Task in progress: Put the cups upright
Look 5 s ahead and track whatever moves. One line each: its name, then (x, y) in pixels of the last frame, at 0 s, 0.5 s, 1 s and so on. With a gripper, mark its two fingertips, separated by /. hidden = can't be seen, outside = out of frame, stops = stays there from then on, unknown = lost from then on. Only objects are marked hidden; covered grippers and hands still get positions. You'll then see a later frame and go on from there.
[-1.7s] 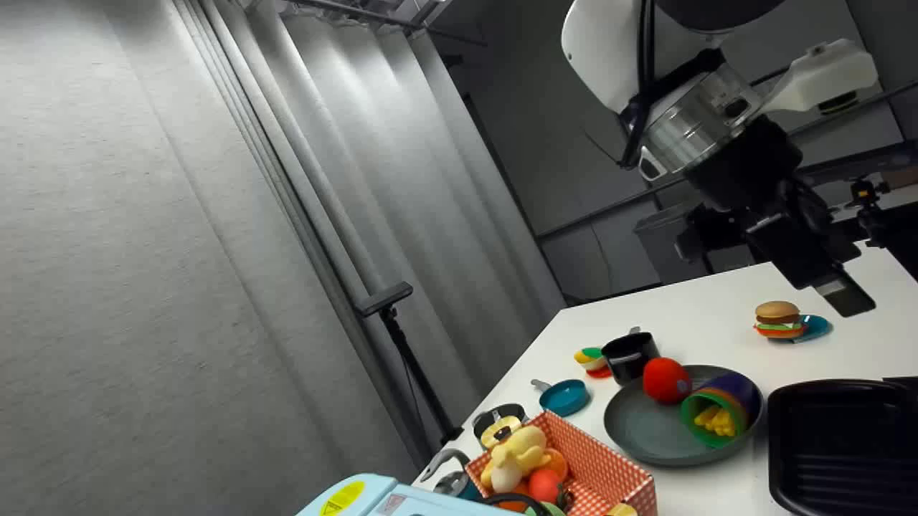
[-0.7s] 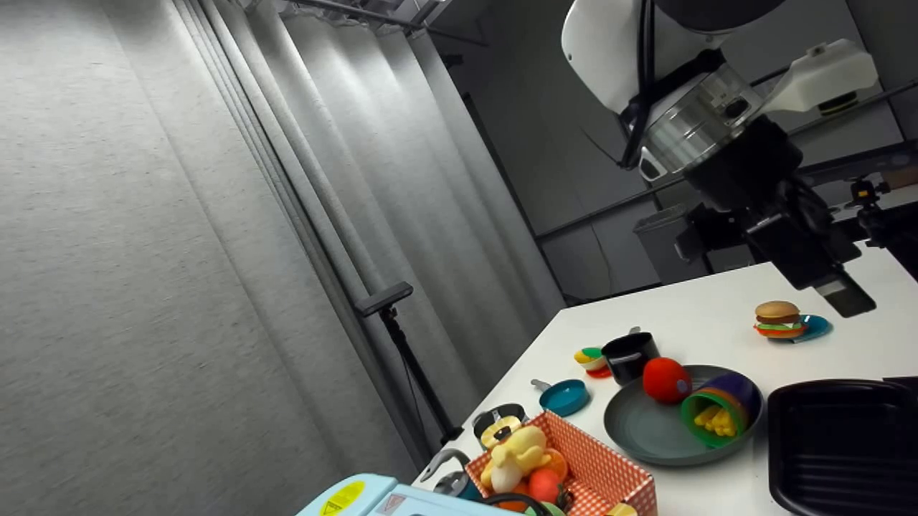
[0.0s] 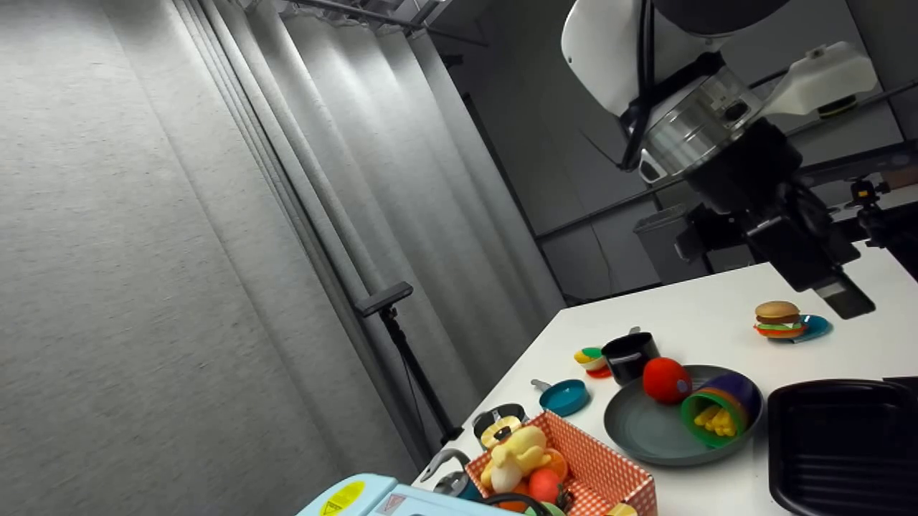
gripper: (849, 260)/(858, 310) (800, 277)/(801, 324) (738, 280)/(730, 326) (698, 281)/(684, 324) (693, 282)/(679, 325) (694, 284)/(680, 327) (703, 299)/(690, 344) (702, 314)/(691, 361) (695, 322)/(689, 371) (689, 335)/(688, 387) (692, 347)/(696, 401)

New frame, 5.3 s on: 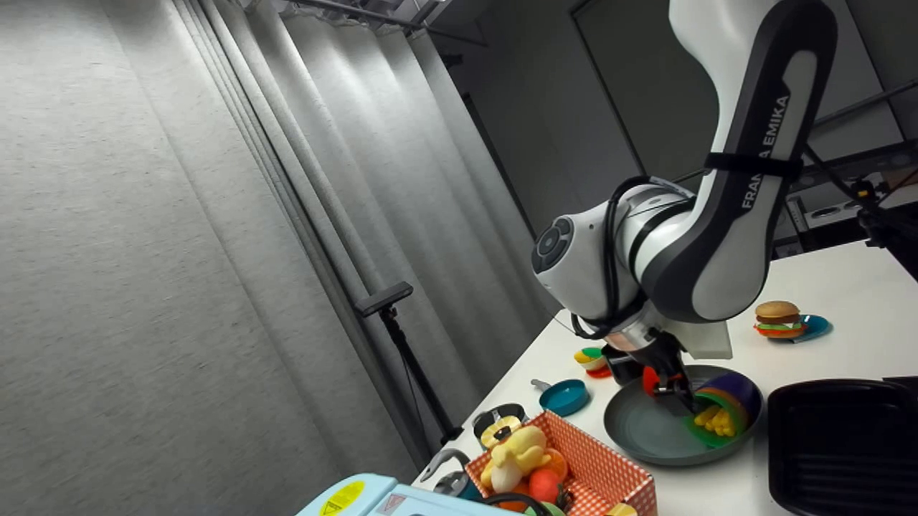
stack of colorful cups: (720, 409) (722, 409) (722, 408) (714, 404) (697, 397) (684, 392) (670, 386) (654, 385) (648, 397) (652, 401) (657, 404)
gripper: (692, 351)/(698, 405) (696, 358)/(705, 412) (695, 360)/(704, 410) (698, 374)/(702, 396) (685, 369)/(687, 377) (677, 365)/(677, 372) (670, 357)/(668, 364) (661, 355)/(656, 360) (660, 373)/(654, 377) (670, 377)/(663, 381) (697, 376)/(668, 394)

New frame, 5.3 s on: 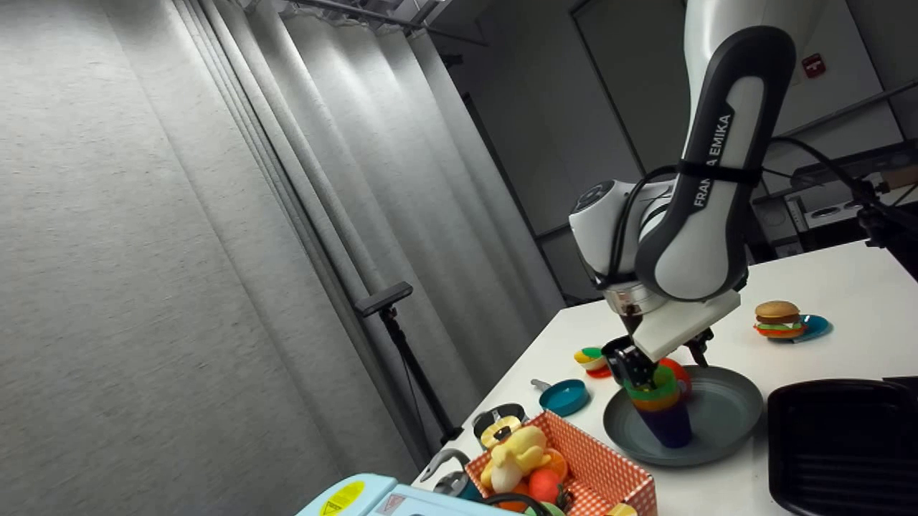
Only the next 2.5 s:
gripper: (701, 365)/(659, 391) (680, 336)/(635, 362) (670, 308)/(624, 334) (700, 302)/(657, 337) (720, 295)/(678, 333) unknown

